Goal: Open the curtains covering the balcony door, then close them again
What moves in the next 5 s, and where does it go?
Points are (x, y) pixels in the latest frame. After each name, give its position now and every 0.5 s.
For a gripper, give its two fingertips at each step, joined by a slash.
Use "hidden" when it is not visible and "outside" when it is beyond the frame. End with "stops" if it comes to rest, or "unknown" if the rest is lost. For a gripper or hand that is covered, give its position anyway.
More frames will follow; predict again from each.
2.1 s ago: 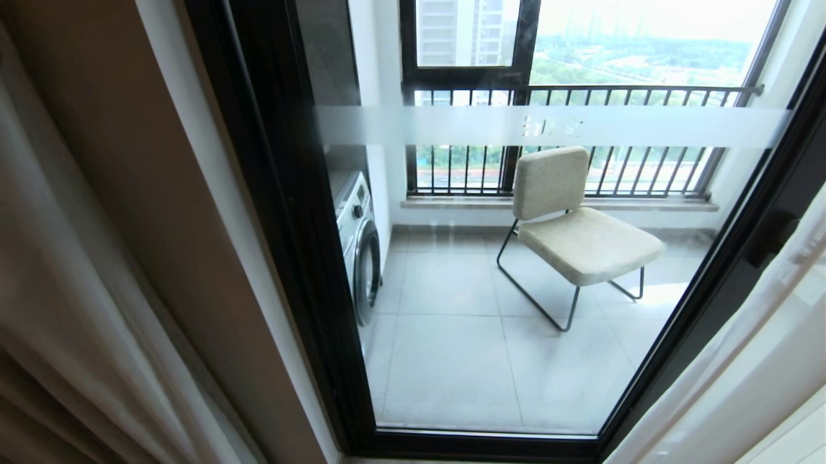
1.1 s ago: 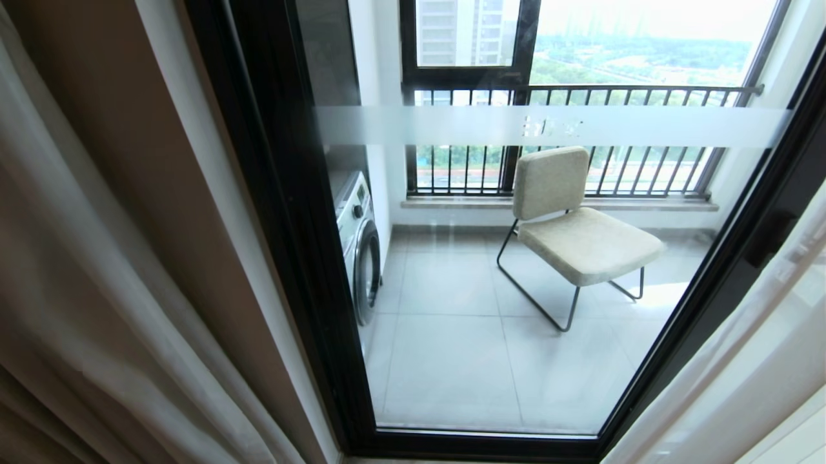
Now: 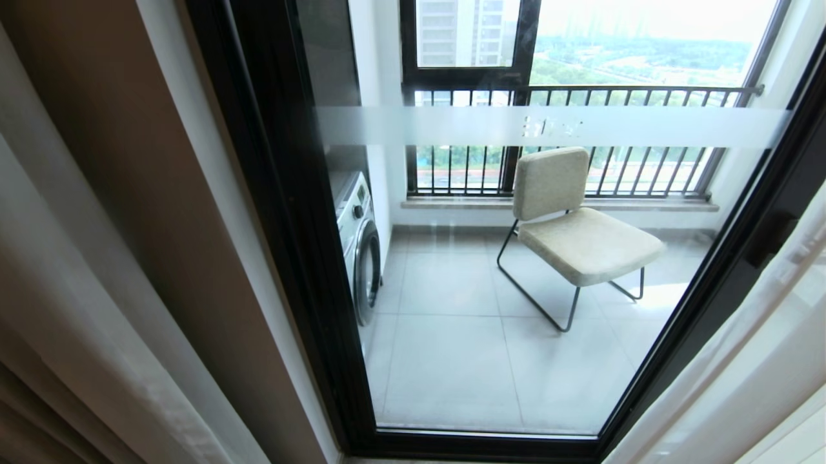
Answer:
robot's left gripper: outside outside outside (95, 233)/(98, 233) (124, 392)/(127, 393) outside outside outside stops

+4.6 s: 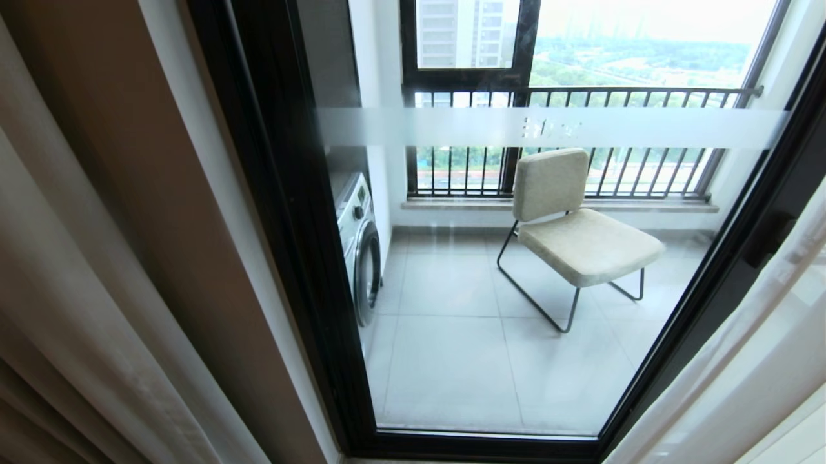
sheer white curtain: (81, 313) (81, 313) (81, 313) (77, 330) (70, 358) (64, 377) (64, 382) stops
sheer white curtain: (756, 376) (756, 376) (756, 376) (750, 355) (736, 312) (720, 281) (719, 274) (726, 281) stops

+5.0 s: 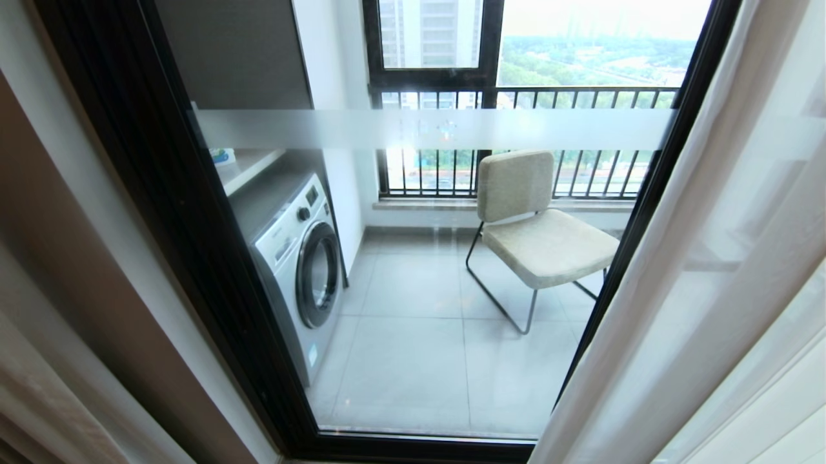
sheer white curtain: (727, 281) (727, 281) (727, 281) (727, 281) (727, 281) (723, 277) (719, 276) (720, 279) (728, 285) (738, 290) (748, 296)
robot's right gripper: outside outside outside (800, 153)/outside (735, 68)/(806, 57) (689, 49)/(766, 40) (679, 50)/(734, 44) (723, 58)/(725, 58) (786, 77)/(788, 77) outside outside

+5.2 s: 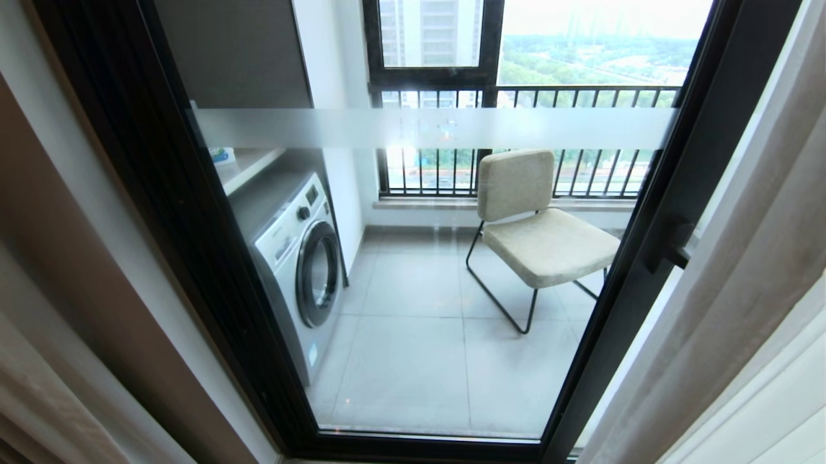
sheer white curtain: (61, 384) (61, 384) (60, 386) (55, 396) (47, 410) (40, 421) (32, 430) (25, 439) (17, 447) (10, 454) hidden
sheer white curtain: (752, 298) (752, 300) (753, 302) (751, 305) (742, 297) (732, 286) (726, 281) (725, 280) stops

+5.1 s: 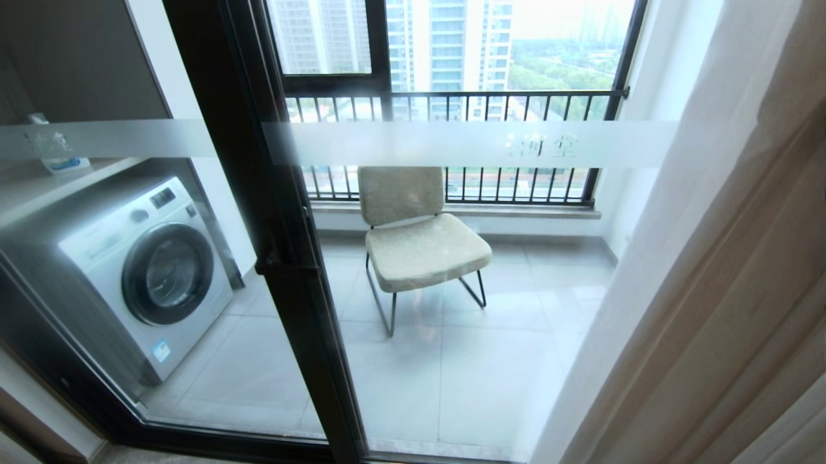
sheer white curtain: (723, 273) (725, 275) (727, 276) (727, 277) (728, 278) (733, 285) (743, 302) (759, 340) (770, 362) (777, 381) (785, 404)

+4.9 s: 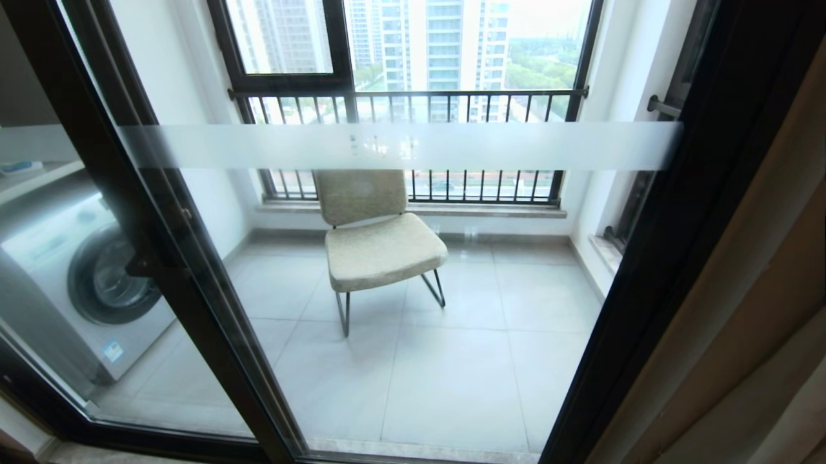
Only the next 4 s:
sheer white curtain: (783, 398) (791, 419) (793, 420) (786, 403) (776, 384) (767, 365) (772, 370) (770, 367) (768, 363)

